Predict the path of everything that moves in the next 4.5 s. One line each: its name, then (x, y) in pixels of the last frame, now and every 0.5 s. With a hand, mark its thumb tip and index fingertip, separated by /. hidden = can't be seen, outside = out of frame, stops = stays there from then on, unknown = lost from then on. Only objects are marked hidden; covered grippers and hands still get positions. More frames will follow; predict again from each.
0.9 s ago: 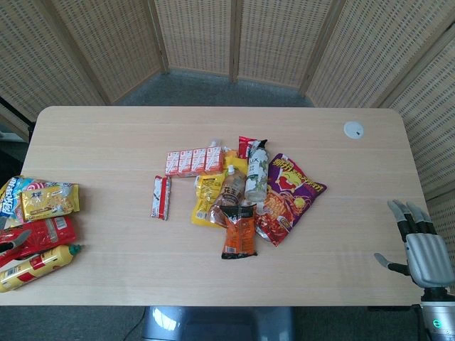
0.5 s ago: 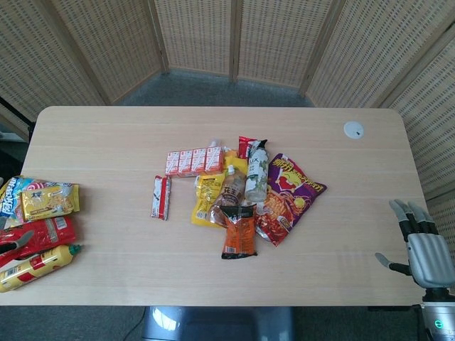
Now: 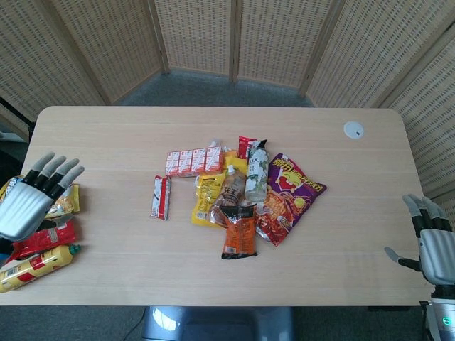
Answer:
small red and white snack bar: (161, 198) (161, 198) (161, 198) (161, 198) (161, 198) (161, 198) (159, 198) (157, 197) (147, 186) (124, 163)
left robot hand: (73, 216)/(83, 168) (109, 199)/(143, 181) (133, 203)/(161, 197) (146, 206)/(175, 204) (151, 206)/(179, 205) (152, 205)/(179, 202) (155, 204)/(172, 202) (156, 203)/(167, 203) (146, 194)/(158, 194) (127, 177)/(138, 173)
right robot hand: (385, 248)/(404, 196) (396, 242)/(419, 192) (398, 241)/(424, 190) (403, 241)/(430, 190) (405, 241)/(434, 190) (404, 241)/(433, 190) (404, 241)/(433, 190) (400, 242)/(428, 191) (393, 244)/(418, 193) (386, 244)/(409, 193)

